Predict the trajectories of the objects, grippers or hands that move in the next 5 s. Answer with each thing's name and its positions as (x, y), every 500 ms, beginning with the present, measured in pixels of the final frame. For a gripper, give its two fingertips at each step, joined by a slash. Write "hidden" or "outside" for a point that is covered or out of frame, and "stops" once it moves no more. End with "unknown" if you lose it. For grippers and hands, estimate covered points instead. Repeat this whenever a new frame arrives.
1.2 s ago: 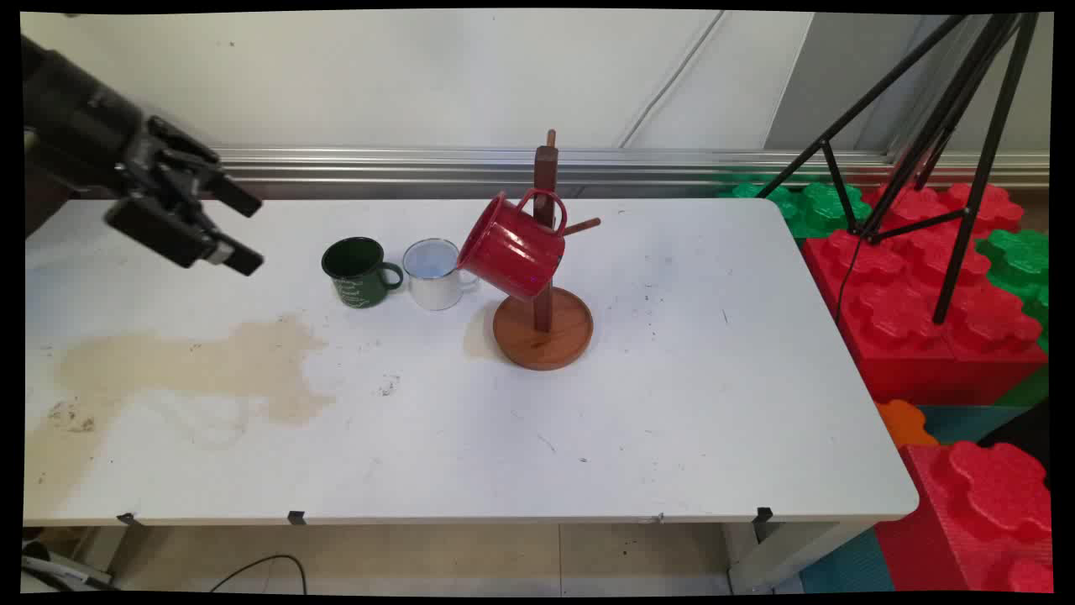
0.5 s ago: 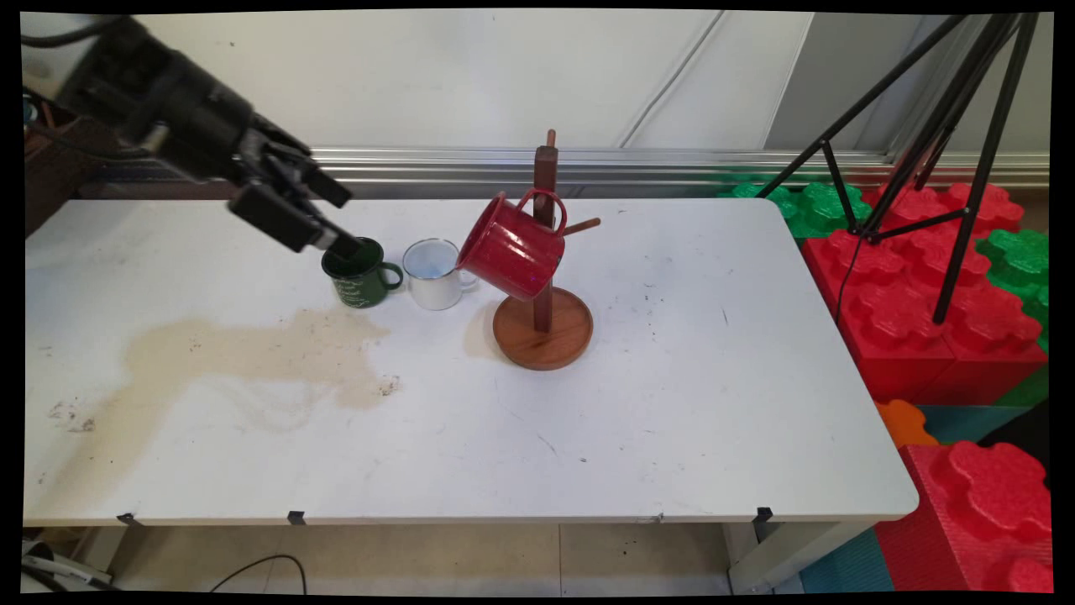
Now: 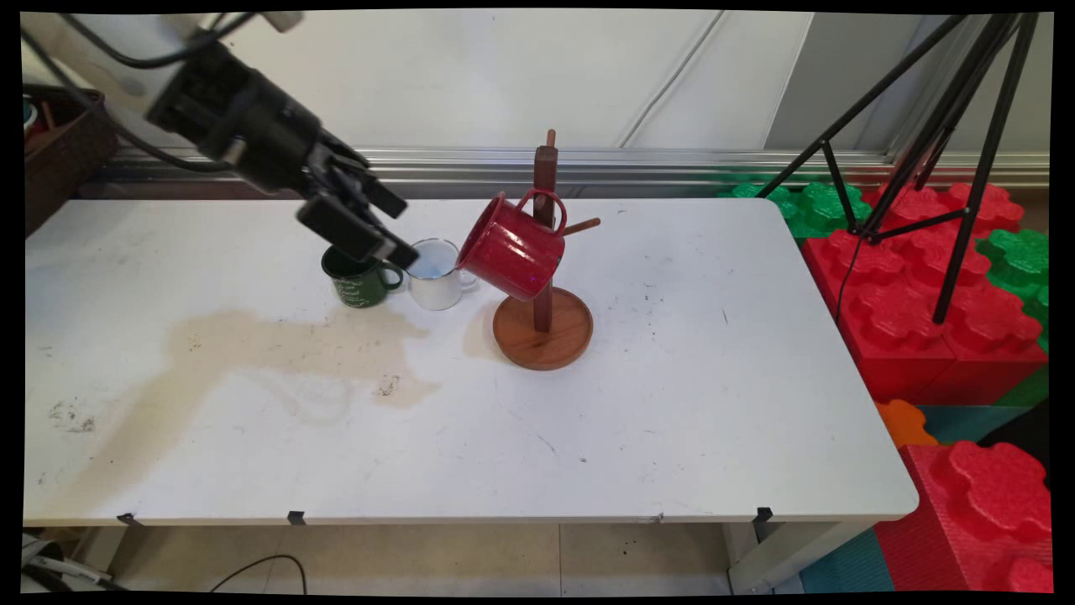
red mug: (514, 245) (514, 245) (514, 245) (514, 245) (514, 245) (514, 241) (514, 237) (494, 231) (452, 235) (377, 256) (334, 274)
black robot gripper: (415, 259)/(403, 210) (460, 272)/(450, 224) (492, 286)/(488, 239) (507, 290)/(505, 253) (510, 281)/(510, 273) (505, 273)/(506, 264) (501, 264)/(502, 255) (477, 258)/(479, 249) (432, 262)/(434, 254) (353, 284)/(357, 275) (308, 302)/(313, 292)

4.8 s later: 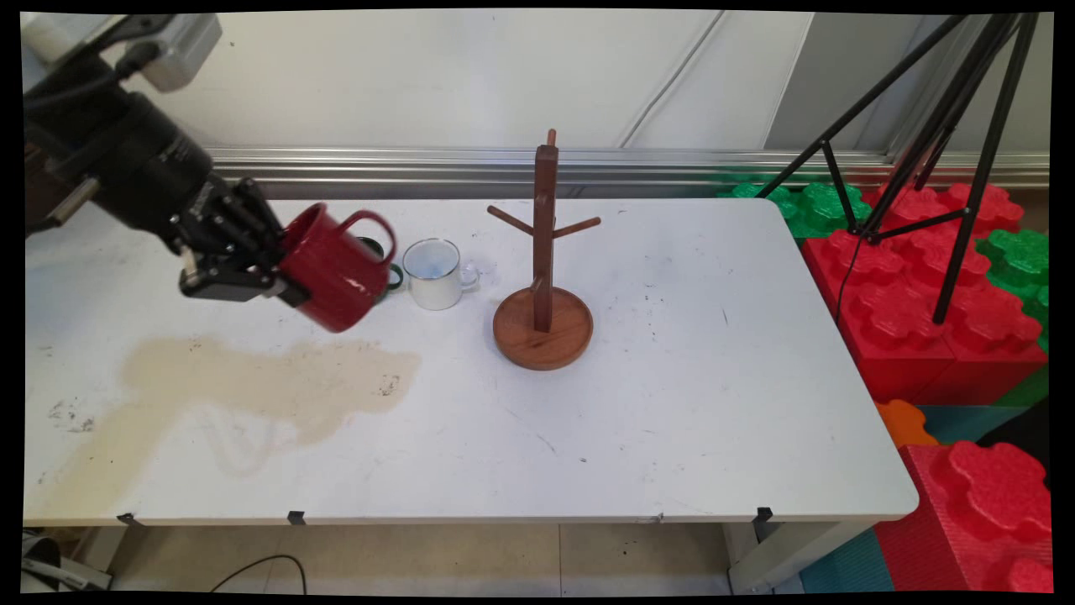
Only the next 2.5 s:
red mug: (333, 269) (337, 281) (342, 294) (348, 307) (372, 317) (387, 329)
black robot gripper: (306, 297)/(311, 287) (313, 309)/(317, 300) (319, 322)/(323, 313) (328, 333)/(331, 325) (357, 344)/(360, 335) (375, 355)/(378, 347)

